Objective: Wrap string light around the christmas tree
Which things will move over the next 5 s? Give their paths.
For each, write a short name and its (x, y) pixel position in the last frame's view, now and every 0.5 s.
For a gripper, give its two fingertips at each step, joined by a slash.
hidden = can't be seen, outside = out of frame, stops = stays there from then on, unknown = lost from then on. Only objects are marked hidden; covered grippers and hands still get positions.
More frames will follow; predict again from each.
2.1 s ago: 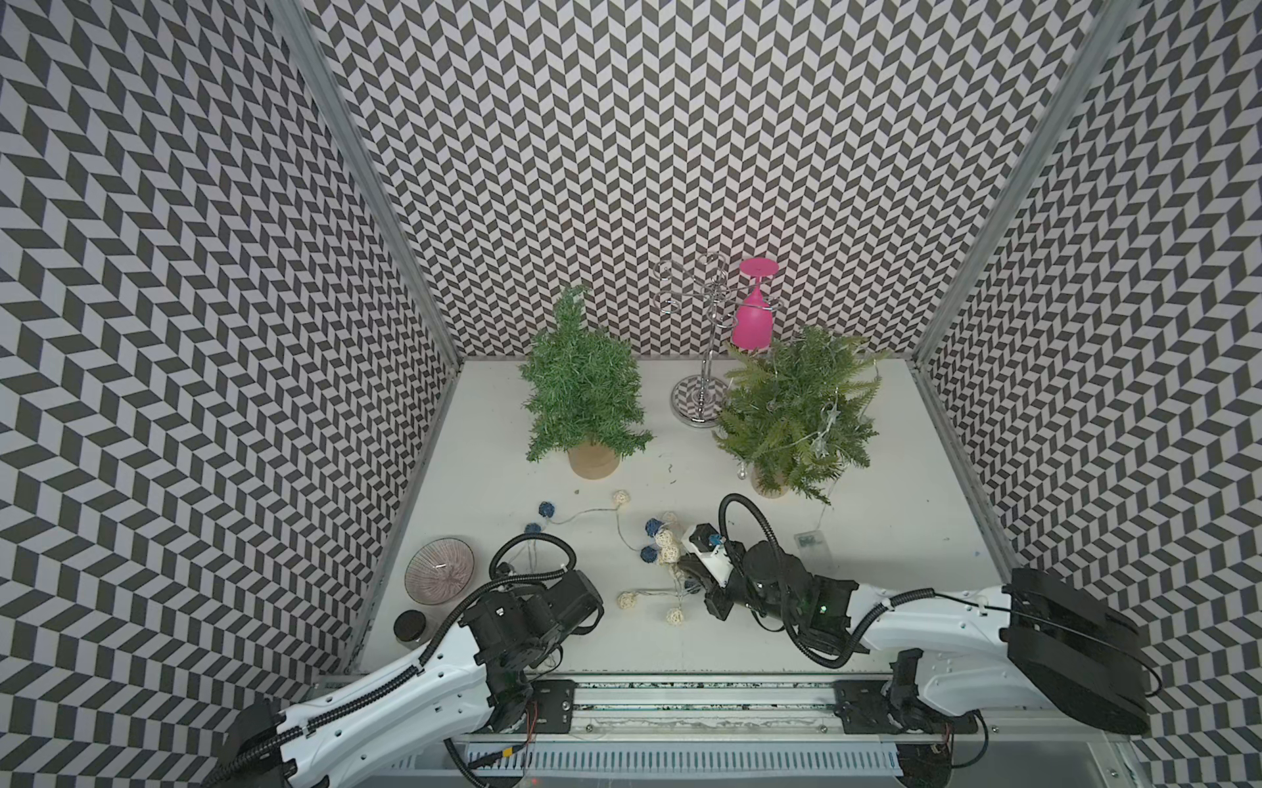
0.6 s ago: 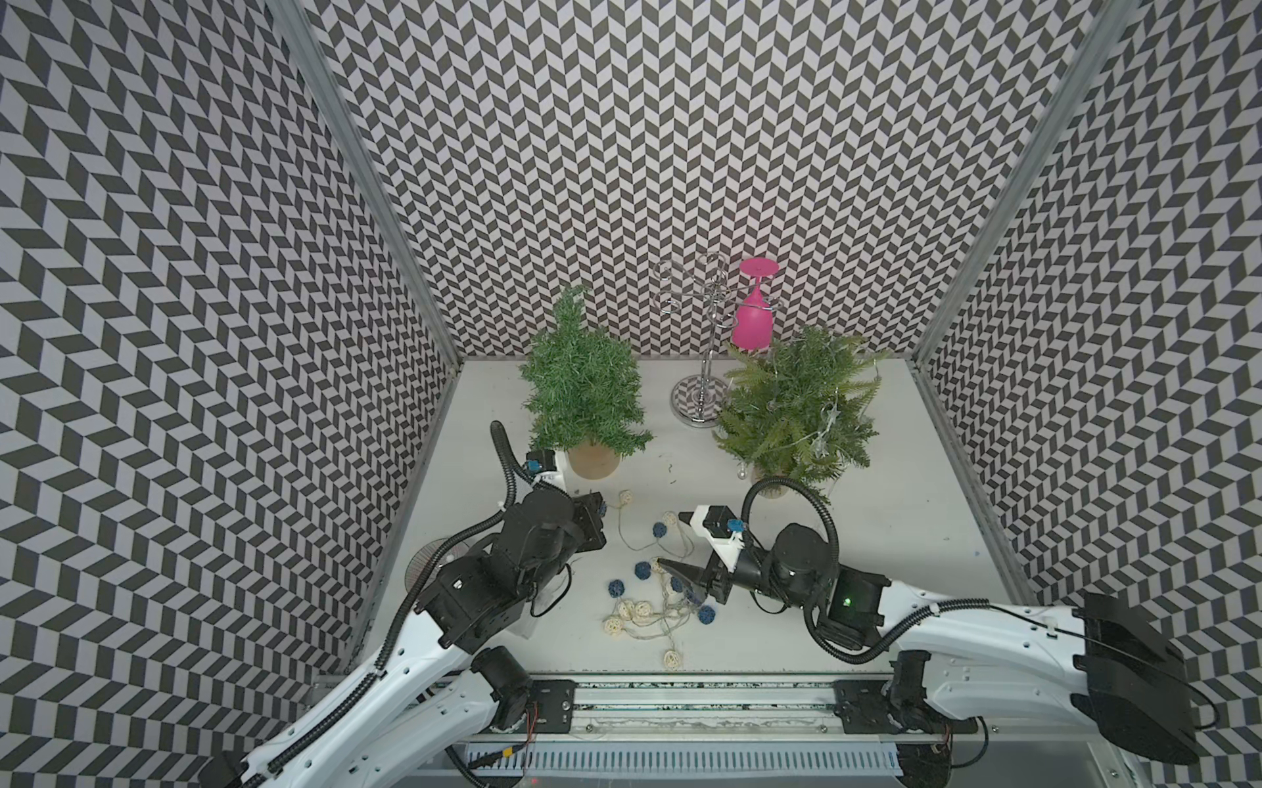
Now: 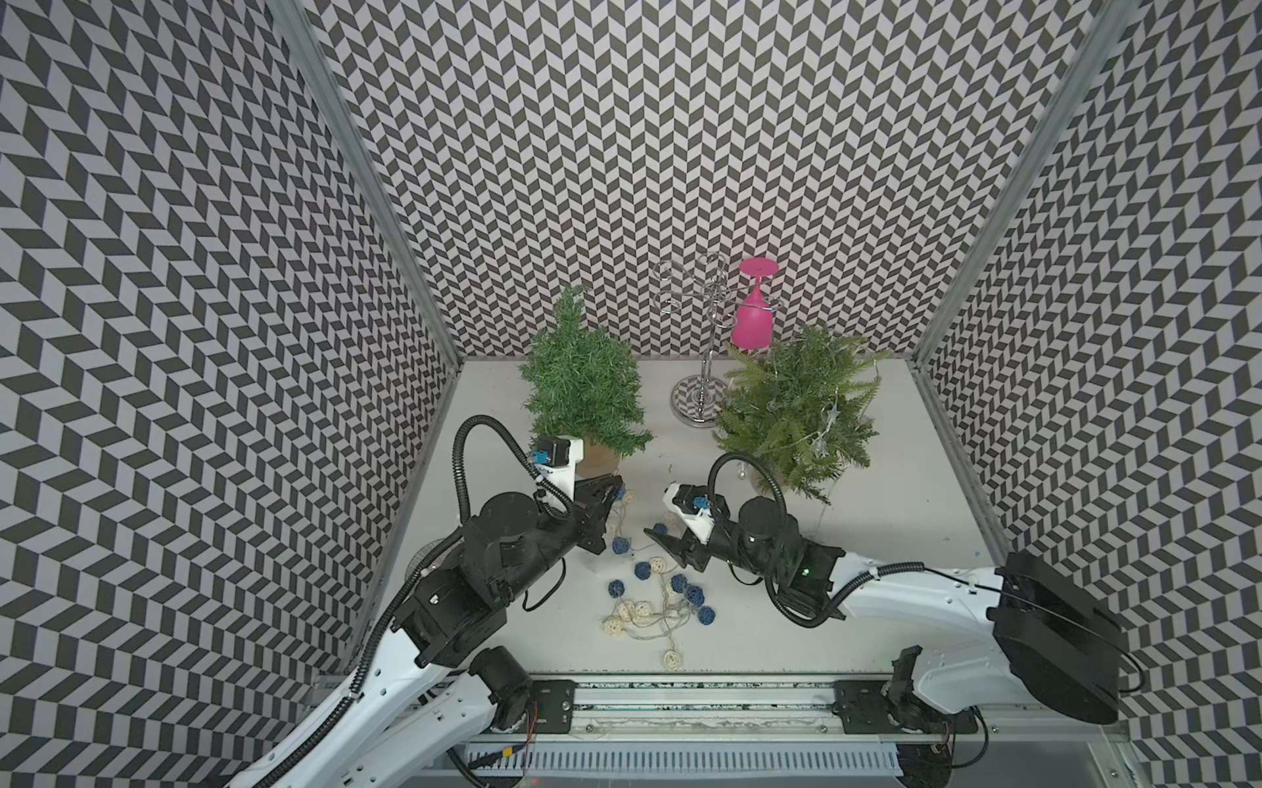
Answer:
blue and white ball string light: (653, 589) (654, 591) (652, 587) (647, 579) (644, 580) (642, 583) (639, 572) (635, 559) (634, 539) (636, 537) (636, 555)
left gripper: (617, 479)/(623, 483) (620, 487)/(627, 491) (601, 490)/(608, 493) (569, 488)/(587, 493) (553, 486)/(591, 495) (556, 477)/(591, 487) (546, 457)/(564, 463) (535, 429)/(541, 431) (527, 372)/(533, 374) (527, 366)/(533, 368) (533, 403)/(539, 406)
right gripper: (659, 522)/(643, 530) (632, 512)/(619, 522) (625, 489)/(616, 497) (631, 459)/(626, 463) (630, 439)/(624, 443) (630, 429)/(624, 433) (627, 413)/(622, 417) (629, 399)/(625, 403) (642, 356)/(638, 360) (643, 362)/(639, 366) (632, 422)/(628, 426)

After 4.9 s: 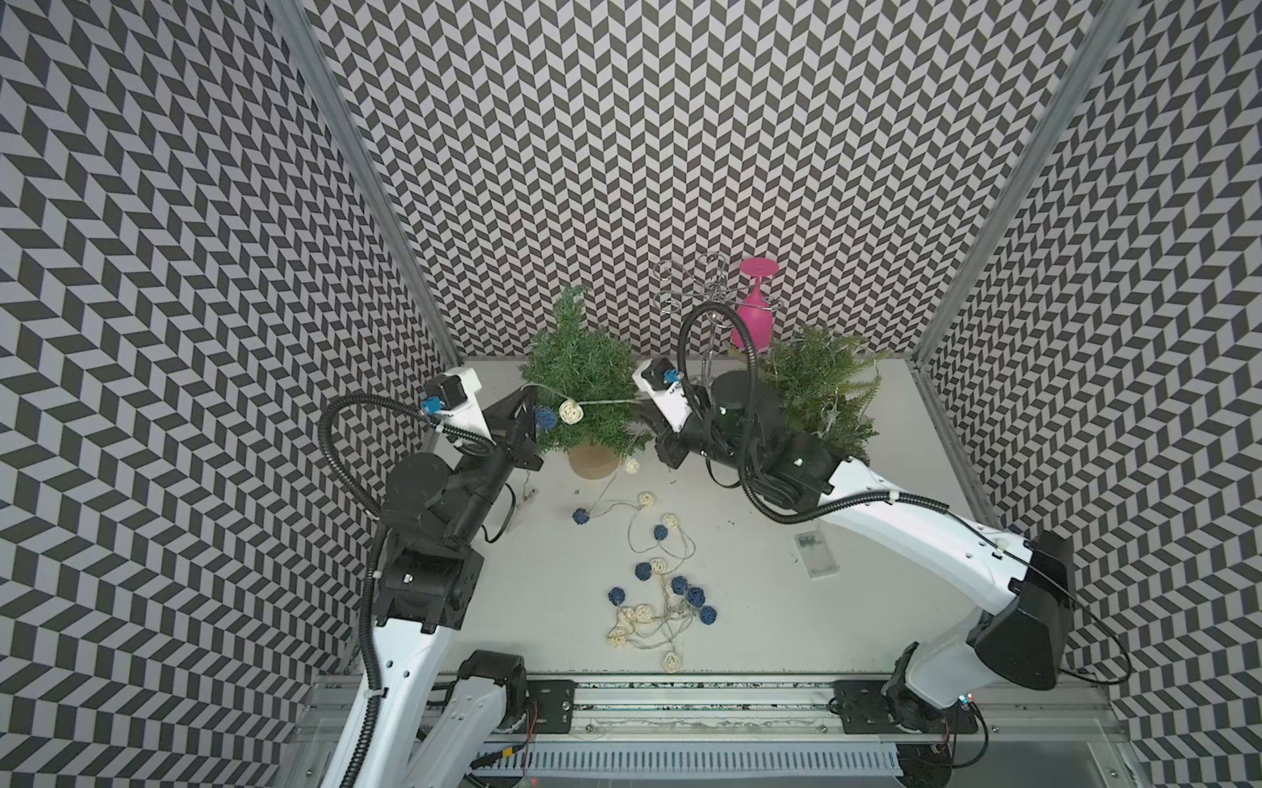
blue and white ball string light: (637, 546) (635, 573) (633, 571) (628, 570) (623, 568) (621, 558) (621, 544) (622, 530) (632, 499) (625, 481) (619, 468)
left gripper: (530, 386)/(536, 390) (537, 436)/(543, 438) (531, 441)/(537, 443) (527, 440)/(533, 442) (524, 440)/(529, 442) (521, 431)/(527, 433) (519, 419)/(525, 421) (516, 405)/(522, 407) (509, 369)/(515, 371) (472, 334)/(478, 336) (417, 302)/(424, 304)
right gripper: (639, 400)/(635, 404) (619, 470)/(614, 474) (627, 495)/(617, 502) (620, 525)/(612, 532) (613, 555)/(607, 561) (617, 522)/(611, 528) (624, 466)/(619, 471) (631, 407)/(627, 411) (635, 306)/(631, 310) (659, 249)/(656, 254) (673, 221)/(669, 227)

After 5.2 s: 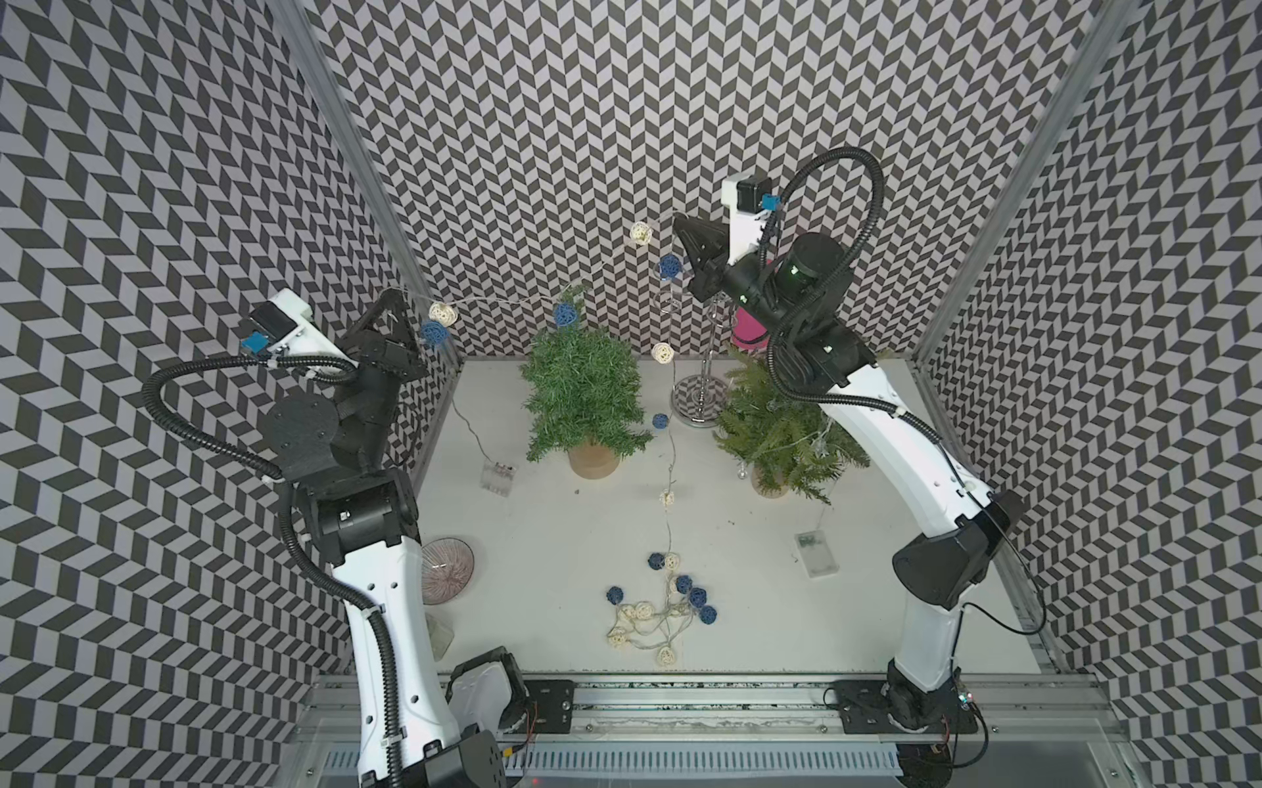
blue and white ball string light: (615, 463) (611, 455) (618, 456) (625, 459) (629, 475) (631, 489) (631, 495) (633, 508) (635, 522) (635, 524) (639, 542)
left gripper: (392, 290)/(400, 292) (390, 274)/(396, 276) (413, 264)/(419, 266) (435, 265)/(441, 267) (471, 290)/(477, 292) (491, 308)/(496, 310) (504, 330)/(509, 332) (509, 342)/(514, 344) (511, 351)/(517, 353) (497, 351)/(503, 353) (523, 382)/(529, 386)
right gripper: (676, 215)/(672, 221) (663, 219)/(659, 225) (664, 221)/(660, 227) (661, 226)/(657, 232) (635, 263)/(631, 269) (616, 284)/(612, 290) (604, 293)/(600, 299) (602, 296)/(598, 302) (603, 297)/(599, 303) (601, 313)/(597, 319) (597, 333)/(594, 339)

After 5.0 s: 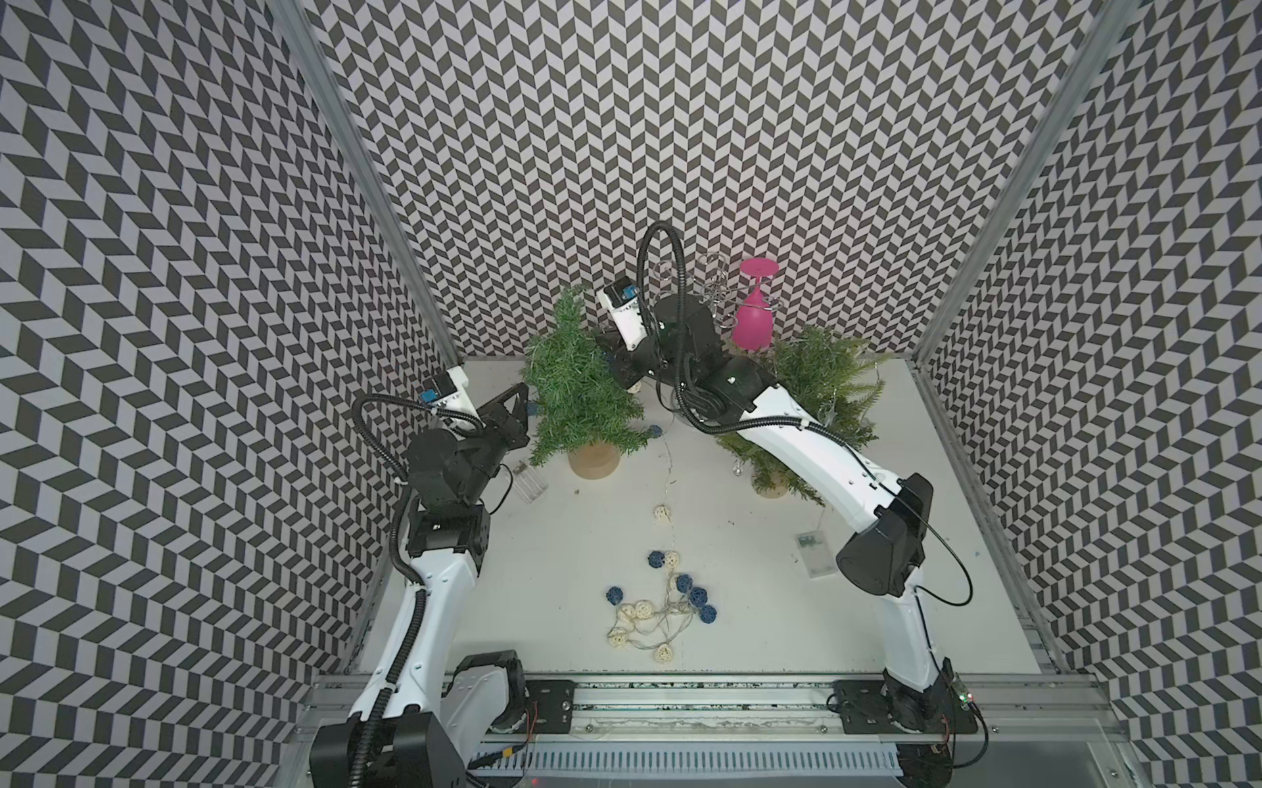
blue and white ball string light: (639, 542) (636, 545) (633, 548) (633, 546) (631, 536) (630, 526) (629, 520) (628, 520) (627, 520) (627, 520) (619, 508)
left gripper: (523, 382)/(529, 386) (526, 387)/(532, 391) (529, 390)/(536, 396) (537, 401)/(547, 410) (561, 444)/(581, 451) (585, 486)/(615, 492) (599, 513)/(634, 517) (597, 516)/(631, 520) stops
right gripper: (597, 333)/(594, 339) (599, 343)/(595, 349) (600, 353)/(596, 360) (609, 374)/(602, 385) (635, 442)/(627, 451) (662, 509)/(652, 516) (682, 542)/(668, 548) (678, 536)/(663, 542) (676, 531)/(662, 537) (669, 527)/(660, 533) (651, 512)/(646, 518)

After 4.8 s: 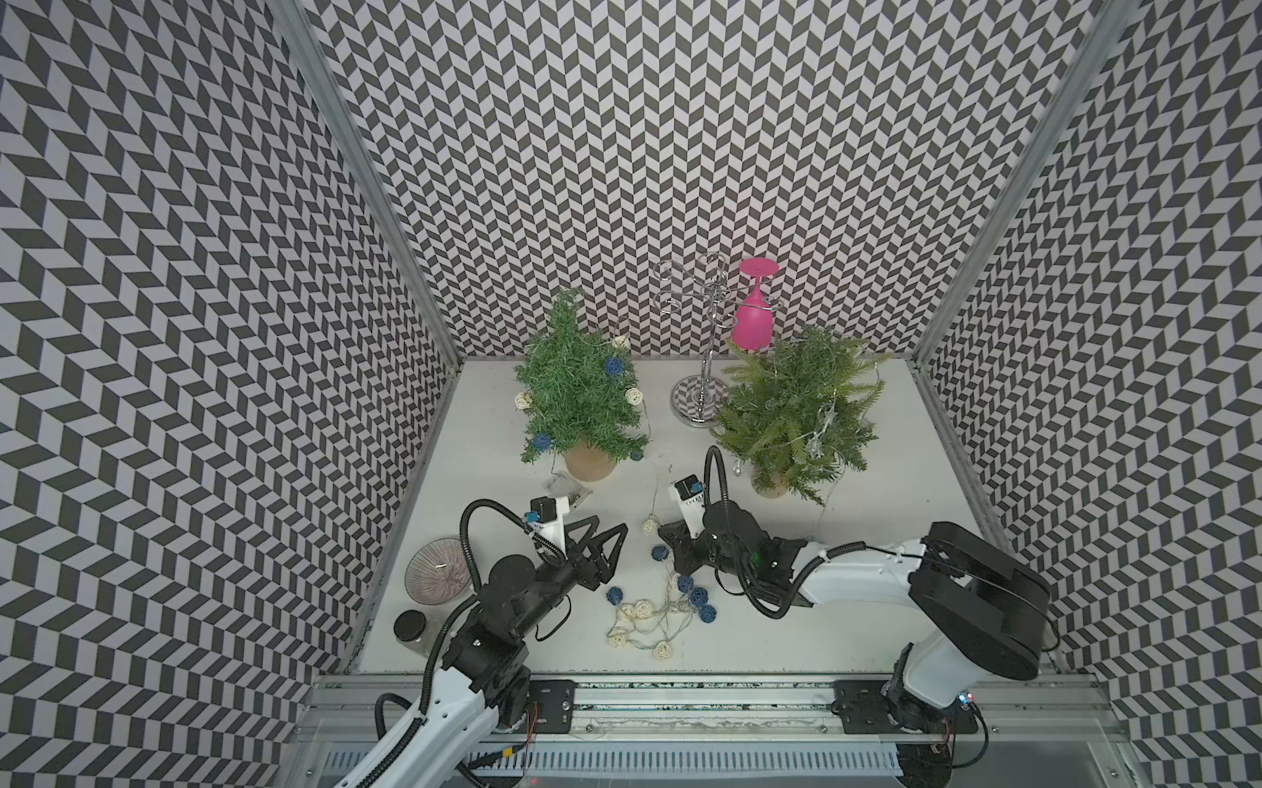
blue and white ball string light: (627, 520) (607, 491) stops
left gripper: (596, 518)/(627, 526) (607, 524)/(633, 536) (614, 523)/(640, 536) (622, 524)/(648, 537) (618, 524)/(643, 534) (618, 514)/(646, 526) (629, 514)/(649, 524) (629, 512)/(635, 516) (615, 504)/(621, 507) (608, 482)/(614, 486) (604, 446)/(610, 450)
right gripper: (663, 524)/(657, 530) (633, 494)/(629, 500) (630, 493)/(626, 499) (627, 487)/(623, 493) (625, 479)/(621, 485) (625, 472)/(621, 478) (626, 471)/(622, 477) (632, 465)/(628, 470) (643, 454)/(634, 465) (657, 454)/(638, 478) (678, 457)/(649, 494)

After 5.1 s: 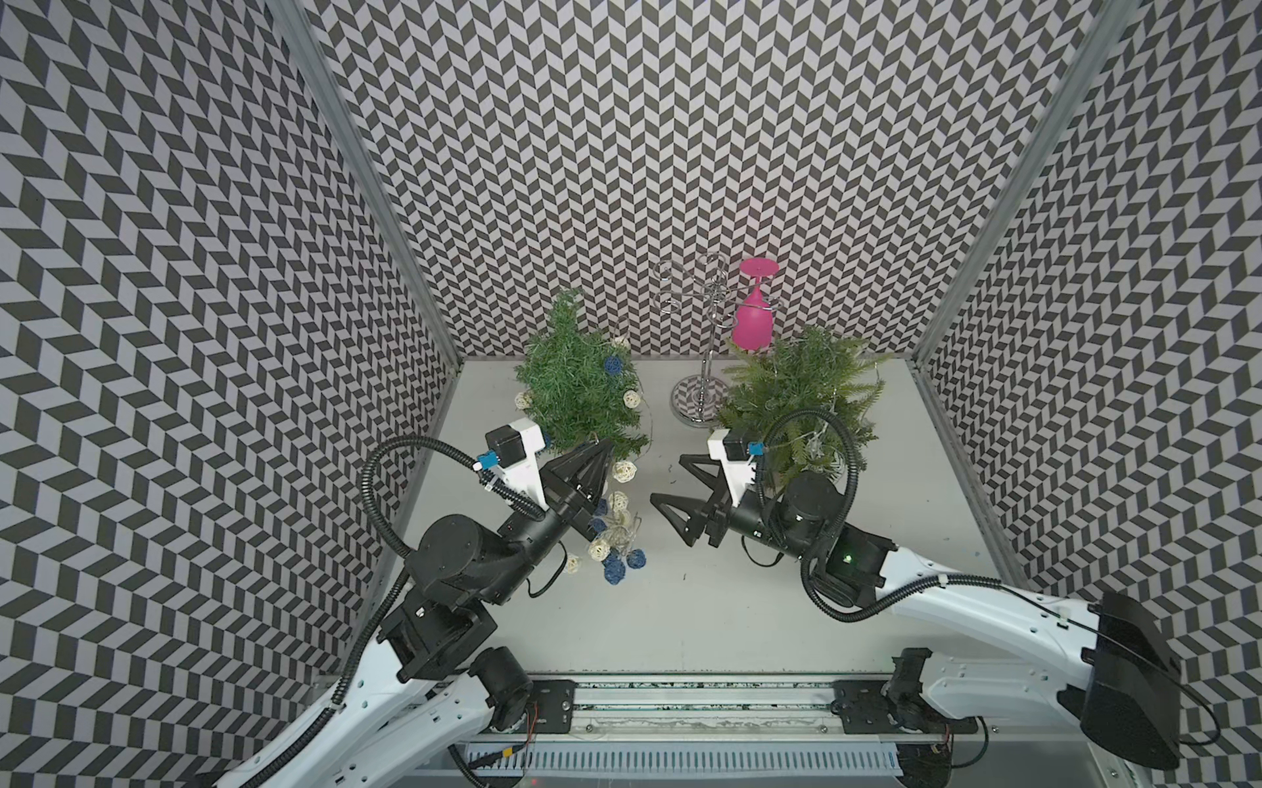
blue and white ball string light: (605, 489) (608, 477) (606, 470) (603, 466) (606, 439) (617, 413) (634, 409) (633, 403) (615, 397) (594, 392) (586, 390)
left gripper: (603, 441)/(609, 445) (611, 416)/(617, 420) (607, 398)/(613, 402) (603, 390)/(609, 394) (584, 344)/(590, 348) (595, 319)/(601, 323) (635, 316)/(641, 320) (632, 302)/(638, 306) (582, 297)/(589, 301) (521, 296)/(529, 301) (503, 299)/(511, 305)
right gripper: (680, 457)/(651, 496) (653, 462)/(631, 493) (629, 458)/(615, 482) (620, 456)/(613, 468) (629, 407)/(626, 412) (657, 342)/(653, 348) (679, 317)/(675, 323) (684, 316)/(680, 322) (657, 305)/(653, 312) (620, 288)/(615, 296) (607, 282)/(599, 294)

